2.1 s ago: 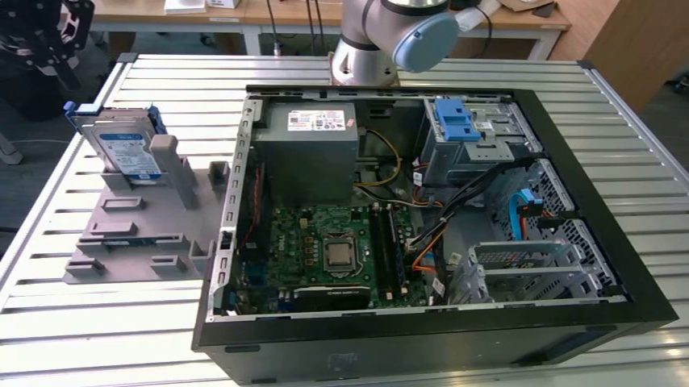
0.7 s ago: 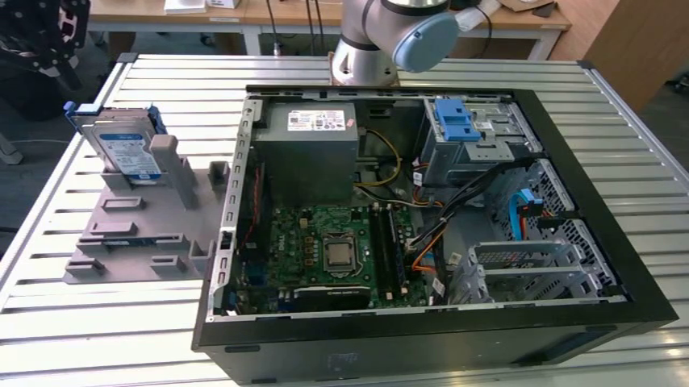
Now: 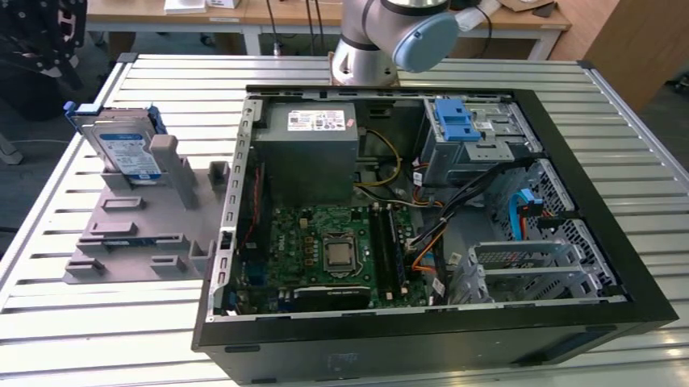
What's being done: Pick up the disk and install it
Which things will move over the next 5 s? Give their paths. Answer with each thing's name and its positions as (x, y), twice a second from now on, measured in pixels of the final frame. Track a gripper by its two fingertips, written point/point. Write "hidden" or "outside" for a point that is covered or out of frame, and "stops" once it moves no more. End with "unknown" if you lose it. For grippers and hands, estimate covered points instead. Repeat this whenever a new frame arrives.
black robot gripper: (79, 89)/(75, 69) (79, 89)/(75, 69) (80, 89)/(74, 69) (80, 89)/(74, 69) (79, 91)/(76, 70) (78, 95)/(79, 72) (75, 101)/(83, 75) (73, 107)/(87, 79) (74, 112)/(91, 83) (76, 116)/(94, 87) (77, 118)/(96, 89)

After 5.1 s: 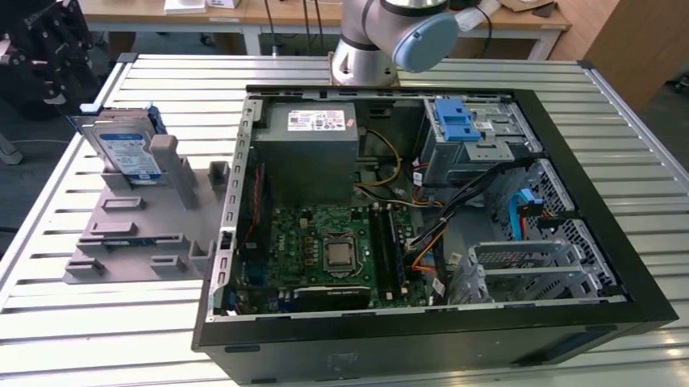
black robot gripper: (78, 118)/(96, 89) (78, 119)/(96, 90) (78, 120)/(97, 91) (79, 121)/(97, 93) (80, 123)/(98, 95) (80, 123)/(98, 95) (81, 125)/(99, 97) (84, 128)/(101, 101) (87, 131)/(104, 106) (90, 132)/(104, 109) (92, 132)/(103, 112)

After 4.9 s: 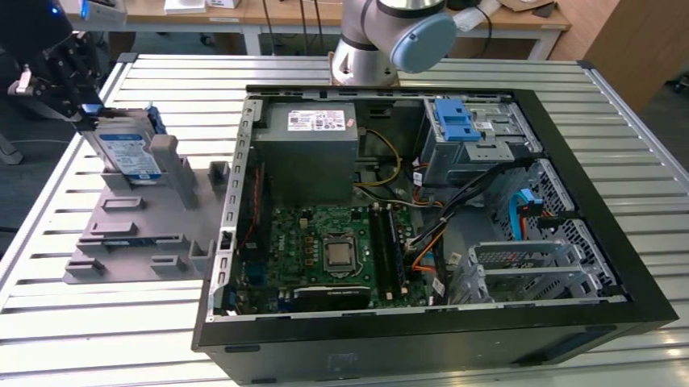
black robot gripper: (91, 132)/(103, 112) (92, 133)/(104, 113) (92, 134)/(105, 113) (90, 135)/(106, 112) (91, 137)/(107, 113) (93, 139)/(108, 116) (95, 141)/(108, 118) (97, 141)/(107, 122) (99, 140)/(104, 127) stops

